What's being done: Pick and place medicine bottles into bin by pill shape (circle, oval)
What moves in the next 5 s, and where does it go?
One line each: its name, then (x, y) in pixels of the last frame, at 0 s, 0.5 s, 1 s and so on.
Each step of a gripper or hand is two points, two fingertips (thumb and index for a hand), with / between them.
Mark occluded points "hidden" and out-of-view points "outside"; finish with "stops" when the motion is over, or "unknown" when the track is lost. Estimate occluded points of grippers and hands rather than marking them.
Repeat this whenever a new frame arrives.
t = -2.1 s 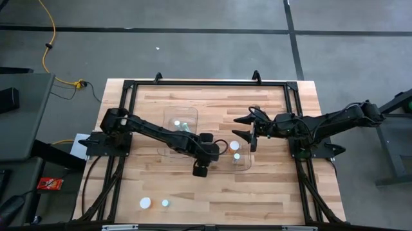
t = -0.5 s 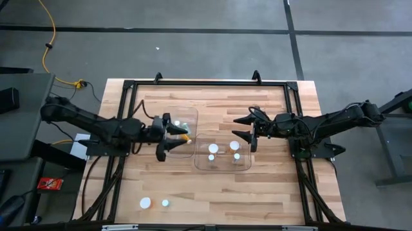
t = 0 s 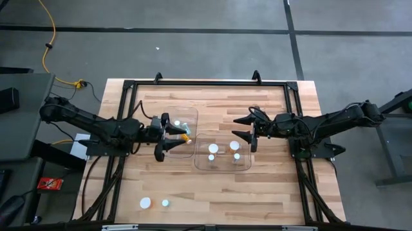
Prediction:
small teal medicine bottle with white cap: (165, 203) (165, 203) (165, 203) hidden hidden hidden hidden hidden (183, 161) (194, 134) (198, 130)
robot's left gripper: (187, 133)/(186, 141) (187, 133)/(186, 141) (168, 179)/(165, 188) (168, 200)/(164, 209) (168, 199)/(164, 208) (169, 197)/(166, 206) (167, 195)/(164, 204) (168, 197)/(166, 203) (175, 172)/(174, 178) (192, 128)/(193, 133) (193, 126)/(193, 131)

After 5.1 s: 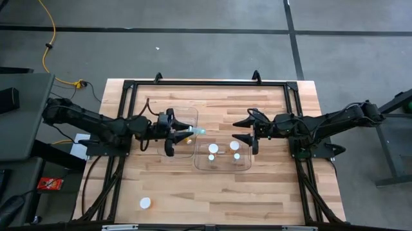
small teal medicine bottle with white cap: (198, 131) (182, 134) hidden hidden (177, 139) stops
robot's left gripper: (193, 127)/(193, 132) (175, 132)/(175, 137) (178, 136)/(177, 141) (178, 136)/(177, 142) (179, 130)/(179, 139) (188, 119)/(188, 127) (187, 120)/(187, 129) (187, 123)/(188, 131) (171, 159)/(169, 170) (149, 196)/(147, 208) (148, 195)/(147, 211)

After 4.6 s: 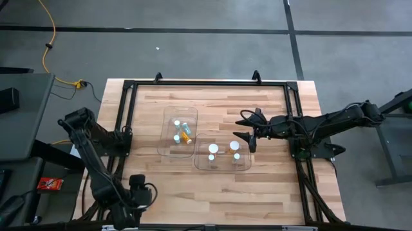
large amber medicine bottle with white cap: hidden hidden hidden (153, 201) (171, 163) (186, 135) (192, 132) (198, 136) (204, 149) (204, 152) (202, 152)
robot's left gripper: (147, 197)/(145, 210) (148, 195)/(147, 211) (146, 196)/(146, 212) (146, 199)/(145, 208) (172, 158)/(174, 168) (186, 125)/(187, 135) (190, 125)/(190, 135) (199, 128)/(201, 137) (204, 141)/(202, 150) (203, 147)/(202, 156) (204, 145)/(202, 154)

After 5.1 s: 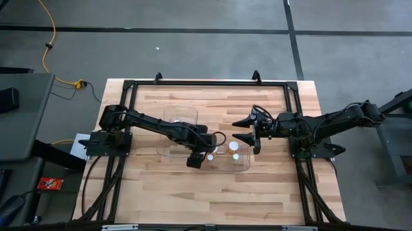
robot's left gripper: (204, 145)/(202, 155) (205, 143)/(203, 155) (199, 128)/(198, 139) (168, 122)/(168, 122) (157, 129)/(157, 129) (158, 132)/(158, 132) (162, 134)/(162, 134) stops
robot's right gripper: (232, 135)/(232, 125) (232, 135)/(232, 125) (233, 135)/(232, 125) (232, 129)/(232, 121) (232, 125)/(233, 118) (232, 126)/(232, 125) (235, 132)/(235, 132) (248, 131)/(248, 131) (259, 135)/(259, 135) stops

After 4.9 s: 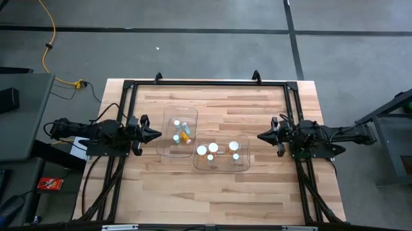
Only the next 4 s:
human hand: outside outside outside (0, 200)/(13, 192) (0, 203)/(11, 196) (0, 207)/(10, 200) stops

